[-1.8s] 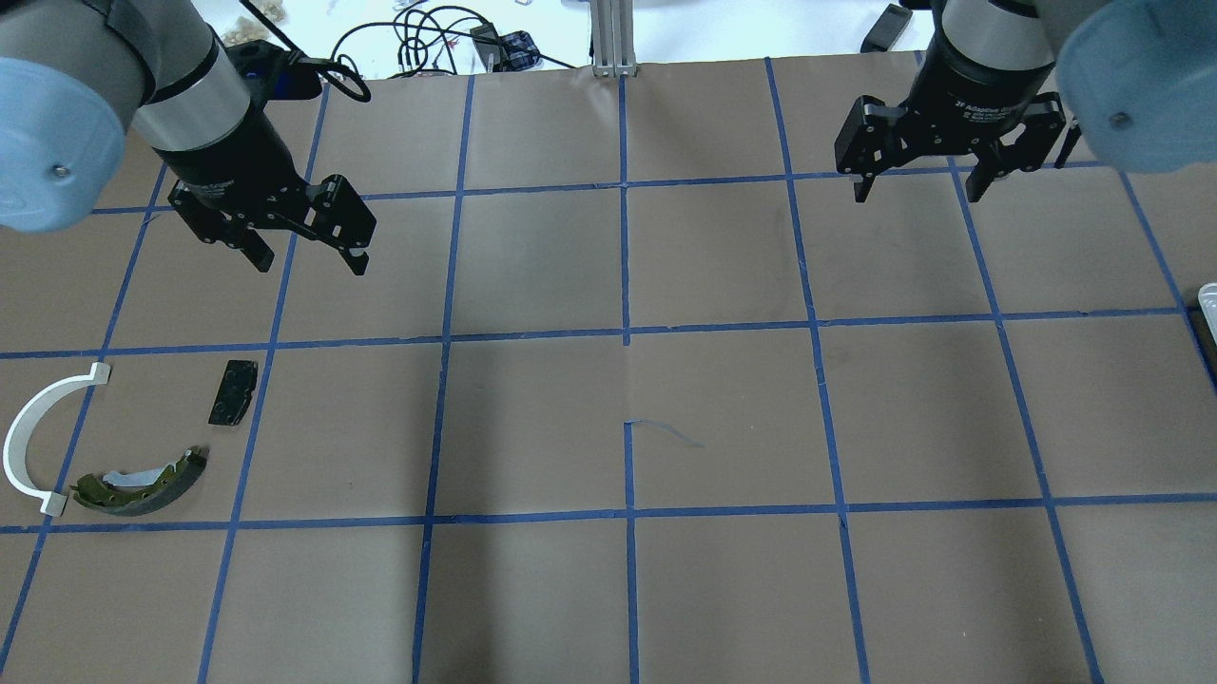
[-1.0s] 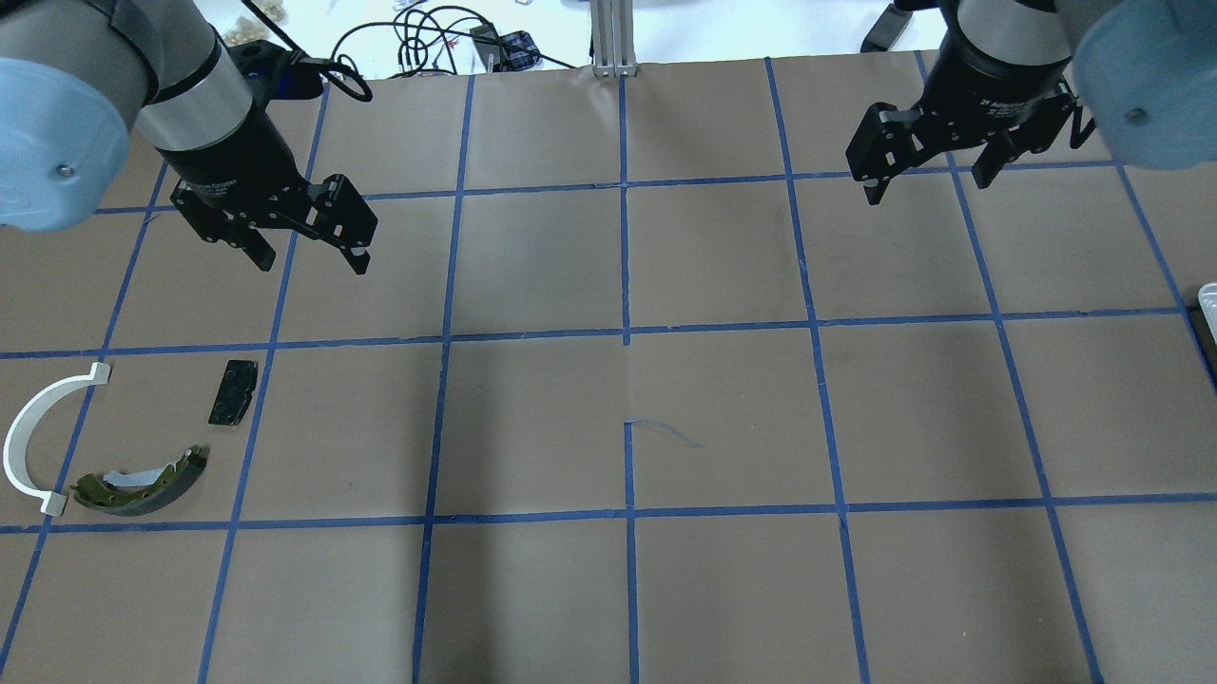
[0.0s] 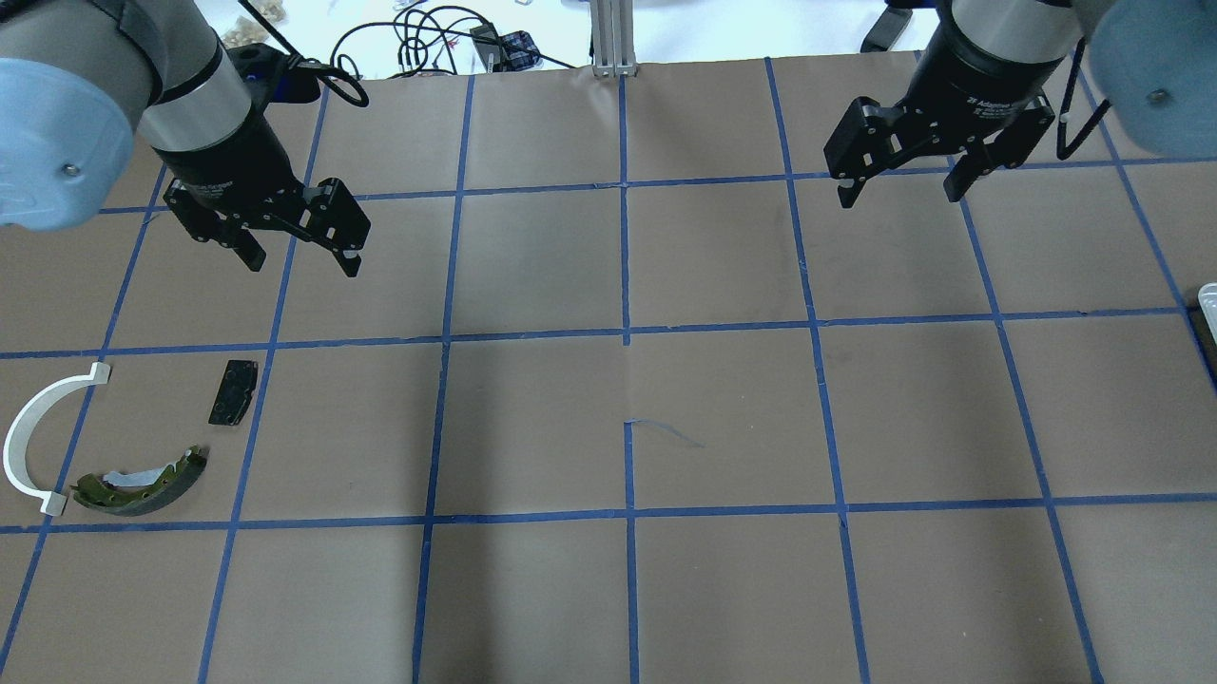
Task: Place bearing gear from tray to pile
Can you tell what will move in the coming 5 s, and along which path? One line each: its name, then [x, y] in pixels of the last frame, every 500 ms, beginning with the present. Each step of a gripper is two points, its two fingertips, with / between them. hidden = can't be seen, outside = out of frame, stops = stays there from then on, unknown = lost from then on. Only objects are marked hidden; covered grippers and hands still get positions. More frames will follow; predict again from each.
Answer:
robot's right gripper: [851, 201]/[951, 194] [974, 208]/[1084, 191] [1169, 229]/outside outside outside outside outside outside stops

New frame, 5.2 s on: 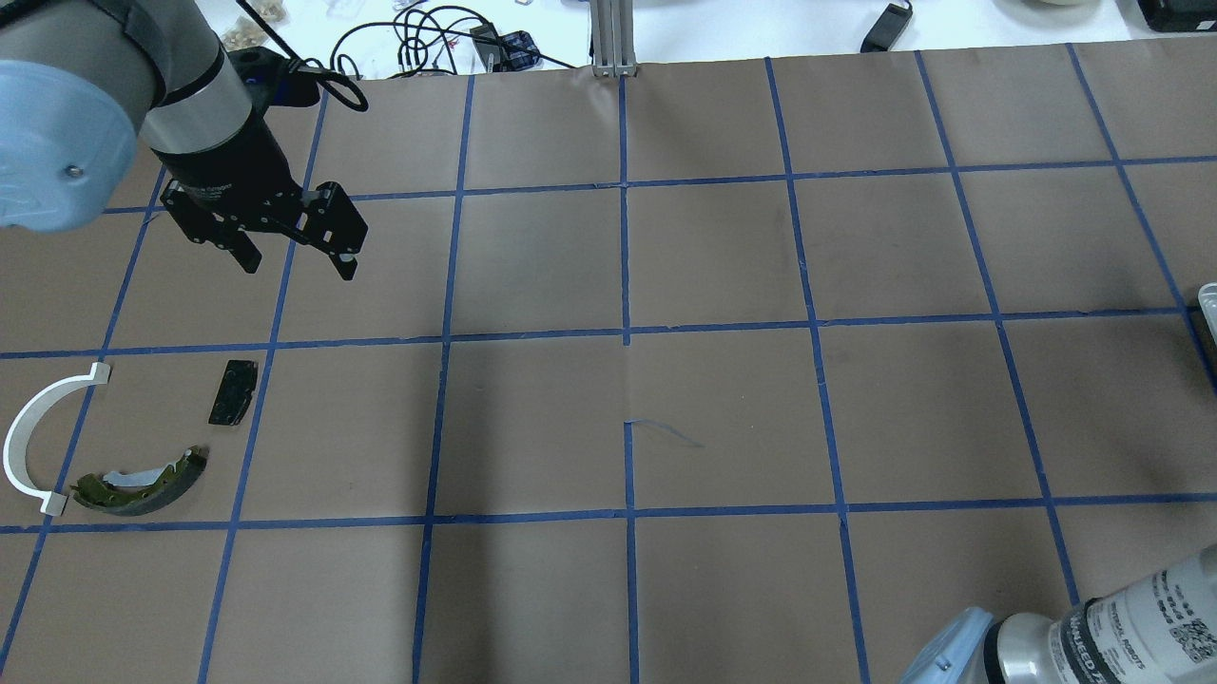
small black bearing gear: hidden hidden hidden hidden hidden hidden [914, 282] [689, 343] hidden [584, 407] [584, 407]
robot's left gripper: [261, 267]/[349, 273] [263, 272]/[351, 278] [265, 280]/[352, 286] [266, 280]/[353, 286] [267, 280]/[353, 286] [254, 278]/[343, 287] [256, 271]/[345, 279] [274, 264]/[360, 268] [276, 263]/[361, 267] [282, 265]/[366, 268] [368, 296]/[448, 296]
robot's right gripper: outside outside outside outside outside [1195, 289]/[1209, 278] [907, 275]/[927, 269] [683, 343]/[702, 340] [593, 399]/[612, 396] [612, 359]/[669, 348] [804, 262]/[884, 251]

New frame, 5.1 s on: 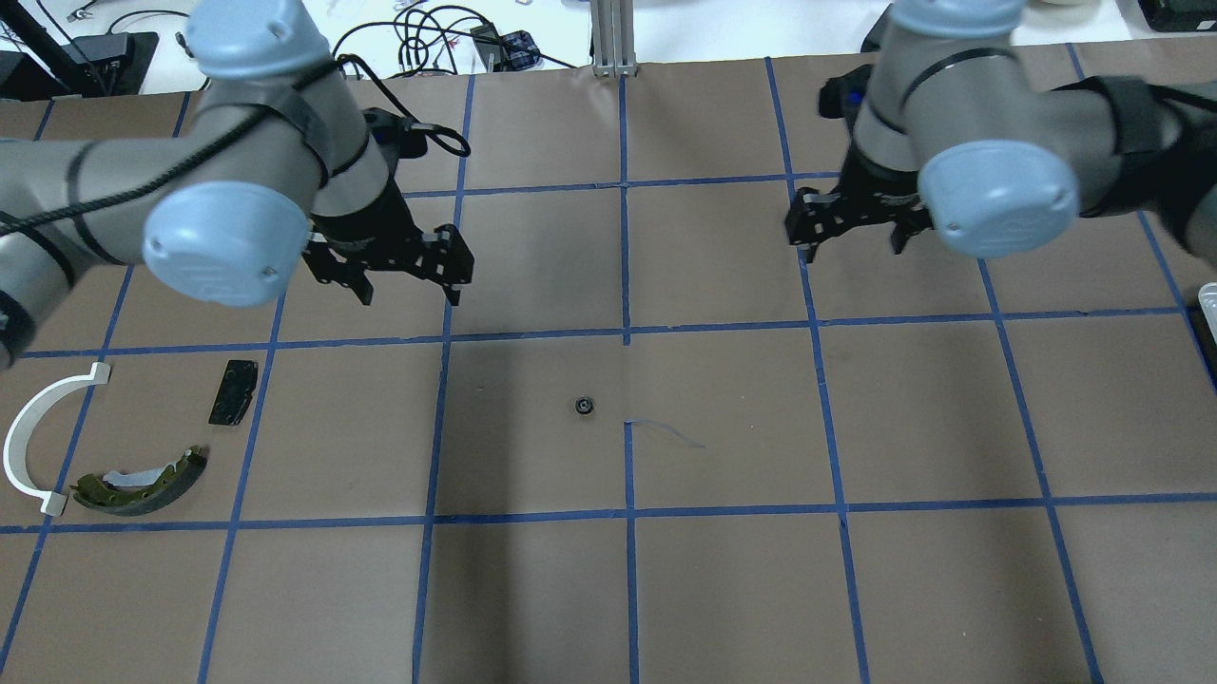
small black bearing gear: [584, 407] [584, 407] [584, 407] [584, 407] [584, 407] [581, 404] [543, 365] [416, 309] [247, 295] [152, 328] [160, 384]
small black bearing gear: hidden hidden hidden hidden hidden hidden hidden hidden hidden [1042, 295] [784, 347]
robot's left gripper: [383, 305]/[463, 304] [488, 359]/[562, 357] [541, 380]/[611, 380] [557, 394]/[604, 394] [557, 404]/[601, 405] [569, 407]/[589, 407] [549, 376]/[566, 376] [417, 297]/[436, 299] [237, 291]/[256, 292] [143, 332]/[161, 333] [154, 384]/[170, 385]
robot's right gripper: [833, 253]/[915, 244] [1062, 236]/[1151, 241] [1209, 276]/outside outside outside outside outside outside outside [1025, 295]/[1046, 294] [776, 349]/[796, 349]

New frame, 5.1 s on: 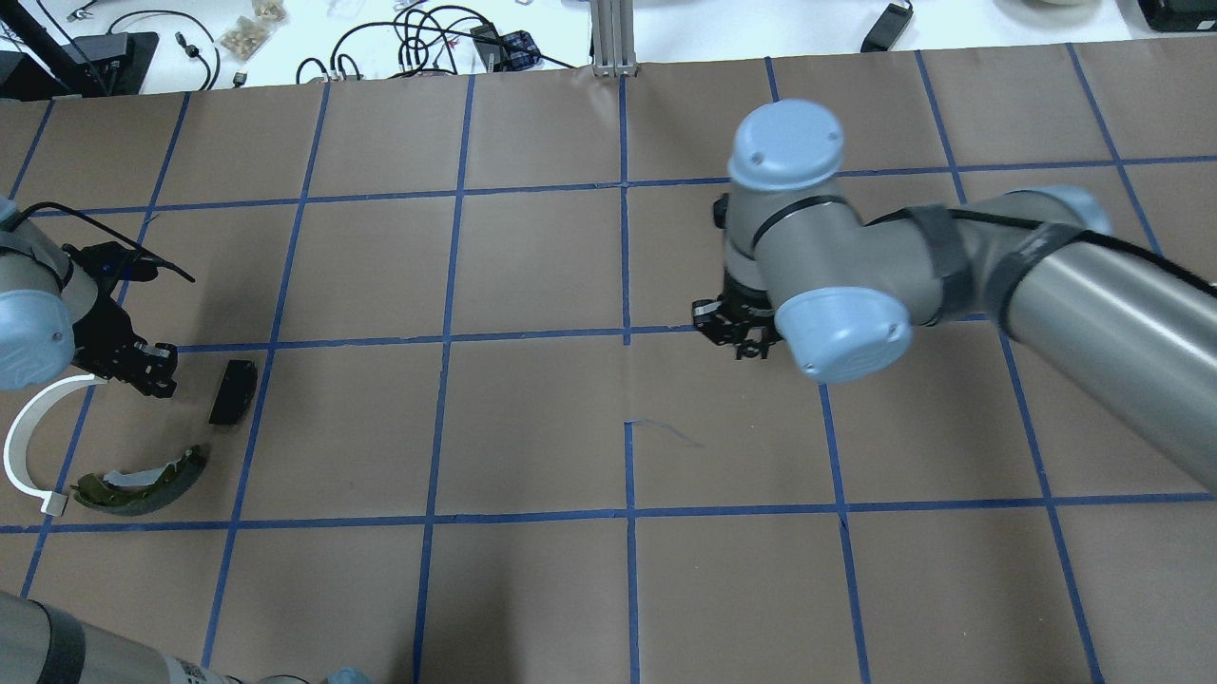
small black bearing gear: [751, 353] hidden [574, 408] [574, 408] [574, 408] [574, 408] [574, 408] [574, 408] [573, 407] [551, 384] [528, 361]
robot's left gripper: [154, 389]/[170, 390] [150, 404]/[175, 405] [121, 384]/[184, 389] [145, 306]/[215, 314] [294, 260]/[367, 265] [458, 299]/[530, 301] [515, 352]/[583, 355] [531, 386]/[593, 389] [543, 403]/[595, 406] [549, 406]/[589, 410] [557, 394]/[574, 396]
robot's right gripper: [748, 355]/[768, 354] [599, 403]/[617, 399] [573, 387]/[617, 377] [684, 281]/[758, 267] [806, 216]/[895, 204] [836, 184]/[935, 168] [853, 220]/[955, 204] [869, 202]/[975, 184] [863, 193]/[970, 180] [842, 188]/[947, 179] [838, 177]/[942, 168]

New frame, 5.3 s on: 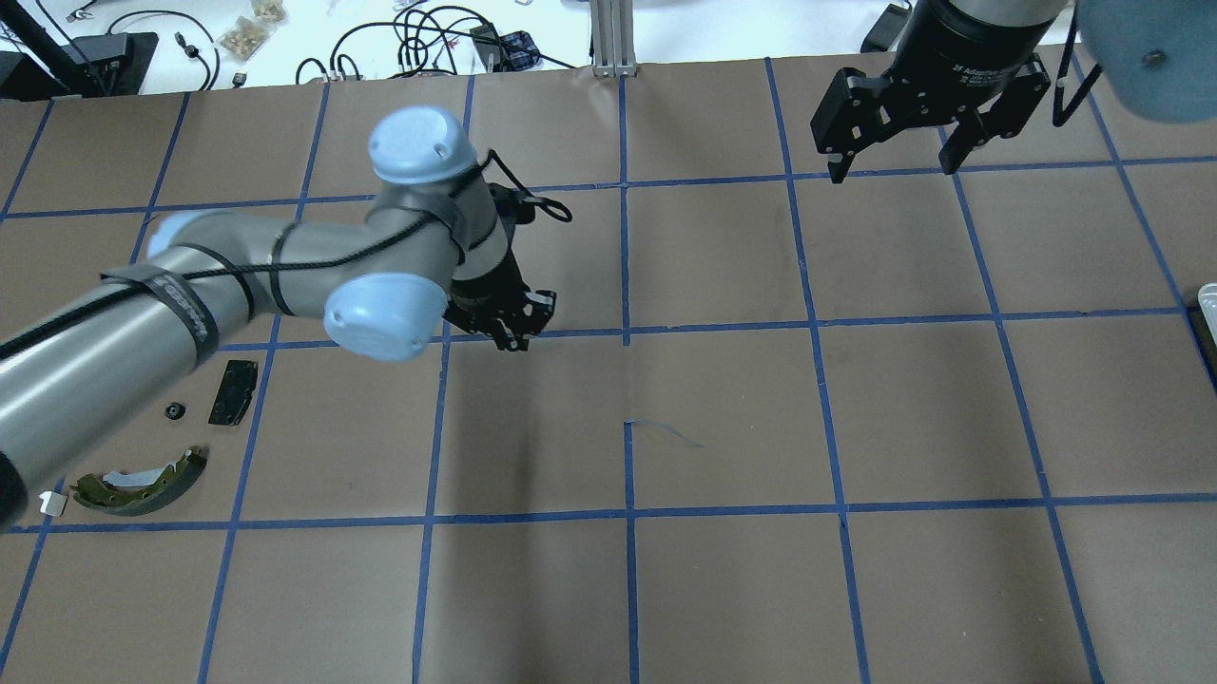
small black bearing gear: [513, 346] [336, 282] [162, 303] [98, 357] [128, 381] [145, 395] [148, 399] [151, 402] [153, 406] stops
robot's left gripper: [506, 345]/[524, 345] [323, 274]/[341, 274] [151, 302]/[169, 303] [88, 354]/[105, 355] [122, 381]/[138, 382] [139, 394]/[154, 395] [142, 398]/[157, 399] [143, 401]/[158, 401] [146, 403]/[160, 404] [143, 404]/[162, 405] [106, 384]/[164, 387]

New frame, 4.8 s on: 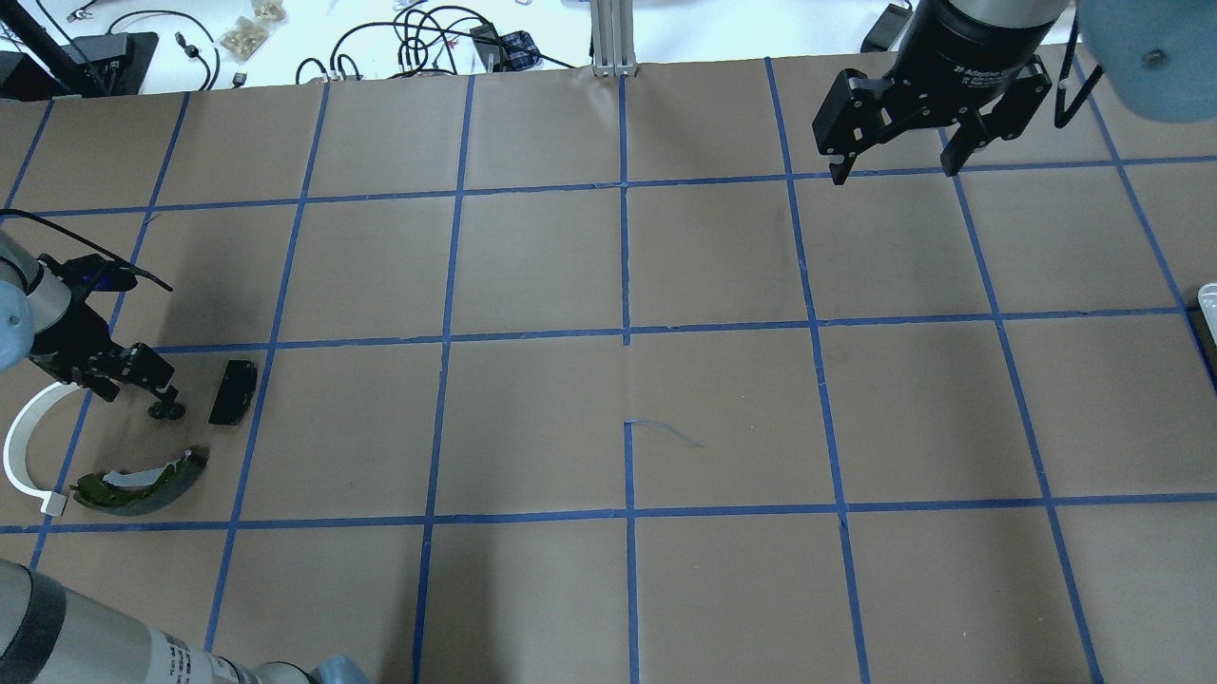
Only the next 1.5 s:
robot's left gripper: [123, 398]/[169, 400] [101, 353]/[164, 352] [145, 246]/[217, 247] [256, 224]/[342, 219]

